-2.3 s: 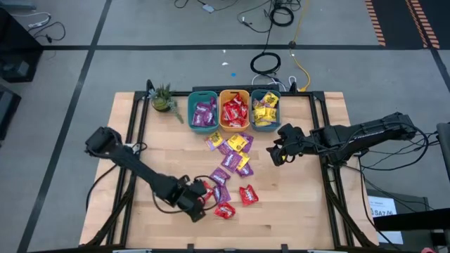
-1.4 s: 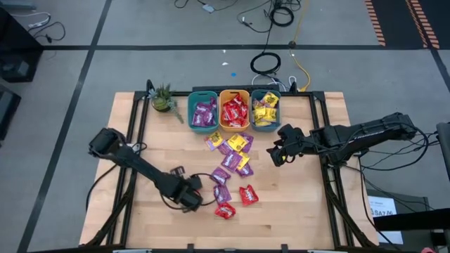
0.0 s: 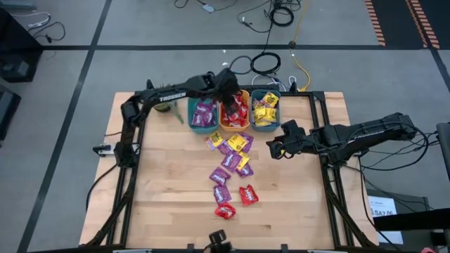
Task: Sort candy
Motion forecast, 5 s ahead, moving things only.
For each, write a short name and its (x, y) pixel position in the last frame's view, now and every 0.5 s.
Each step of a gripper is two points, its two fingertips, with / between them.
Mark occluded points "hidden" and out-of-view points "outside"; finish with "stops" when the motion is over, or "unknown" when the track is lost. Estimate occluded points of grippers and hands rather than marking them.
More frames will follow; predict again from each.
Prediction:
robot's left gripper: (231, 96)/(233, 100) (231, 95)/(233, 101) (230, 96)/(233, 101) (229, 99)/(232, 104) (225, 109)/(227, 115) (216, 142)/(218, 148) (220, 177)/(221, 184) (234, 206)/(232, 217) (229, 210)/(228, 218) (231, 194)/(231, 196) (234, 131)/(235, 132)
robot's right gripper: (267, 142)/(275, 138) (267, 142)/(275, 138) (267, 141)/(275, 137) (267, 141)/(275, 137) (267, 142)/(275, 136) (263, 154)/(269, 147) (264, 160)/(269, 152) (264, 160)/(270, 152) (263, 160)/(269, 153) (263, 161)/(269, 154) (258, 160)/(263, 153)

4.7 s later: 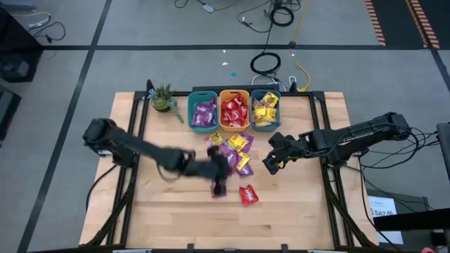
red candy packet: (248, 195) (248, 195) (248, 195) (248, 195) (248, 195) (246, 197) (243, 198) (239, 181) (235, 152) (230, 122) (229, 110)
robot's left gripper: (235, 168)/(235, 170) (232, 110)/(232, 111) (229, 94)/(231, 98) (229, 91)/(232, 96) (221, 102)/(223, 108) (193, 128)/(194, 134) (172, 137)/(171, 143) (172, 147)/(170, 154) (173, 152)/(171, 158) stops
robot's right gripper: (263, 161)/(269, 154) (256, 161)/(262, 154) (256, 155)/(262, 149) (255, 153)/(262, 148) (256, 154)/(262, 148) (256, 171)/(260, 161) (249, 197)/(249, 185) (245, 199)/(245, 198) (241, 160)/(242, 158) (238, 103)/(241, 101) (232, 99)/(242, 93)

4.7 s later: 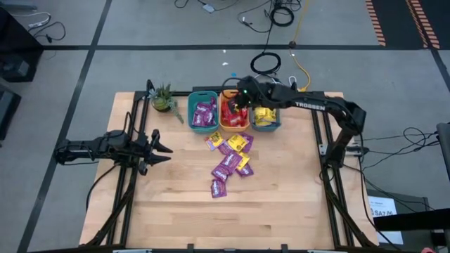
yellow candy packet: (238, 142) (238, 142) hidden hidden hidden (234, 153) (242, 139) (256, 116) (260, 111) stops
purple candy packet: (226, 147) (226, 147) hidden hidden hidden hidden hidden (230, 155) stops
robot's right gripper: (234, 99)/(239, 97) (232, 100)/(243, 93) (234, 113)/(245, 107) (229, 143)/(241, 137) (232, 149)/(242, 144) (236, 150)/(237, 150) (241, 146)/(241, 146) (260, 112)/(261, 112) (268, 99)/(274, 98) (269, 101)/(280, 98) (269, 101)/(280, 98)

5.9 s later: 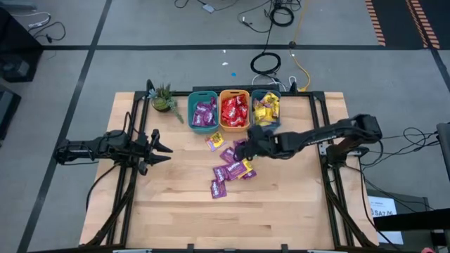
purple candy packet: (243, 148) (242, 147) (242, 146) (230, 128) (200, 94) (200, 109) stops
robot's right gripper: (239, 143)/(248, 138) (236, 151)/(245, 146) (241, 154)/(241, 154) (239, 130)/(239, 130) (200, 94)/(200, 93) (201, 112)/(206, 107) (199, 113)/(206, 107) (203, 114)/(210, 107) (220, 135)/(226, 126) (216, 173)/(223, 165) (215, 182)/(222, 176)

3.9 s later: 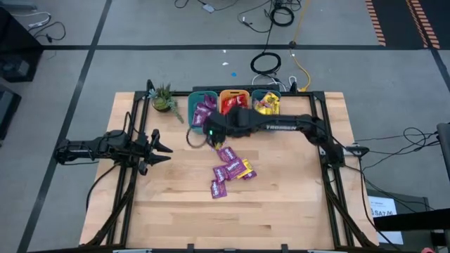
purple candy packet: (236, 169) hidden hidden hidden hidden (233, 150) (237, 150) (240, 150) stops
purple candy packet: (222, 173) hidden hidden hidden hidden (226, 149) (218, 135) (210, 121) (203, 110) stops
robot's right gripper: (218, 129)/(224, 120) (222, 163)/(229, 155) (214, 183)/(221, 176) (217, 180)/(223, 175) (224, 174)/(225, 174) (242, 136)/(243, 136) (253, 104)/(253, 104) (218, 110)/(218, 110) (203, 112)/(206, 107) (213, 118)/(217, 111) (219, 133)/(224, 125)

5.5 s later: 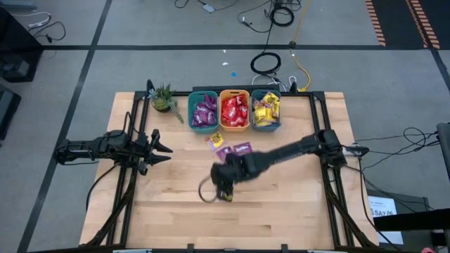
purple candy packet: hidden hidden (215, 183) (206, 151) (196, 105) (200, 106) (202, 111) stops
robot's right gripper: (220, 184)/(223, 174) (218, 193)/(221, 185) (217, 192)/(218, 191) (204, 152)/(204, 152) (192, 99)/(192, 99) (198, 93)/(201, 90) (197, 95)/(203, 87) (214, 98)/(221, 90) (244, 118)/(254, 113) (243, 150)/(252, 145) (235, 150)/(243, 147)

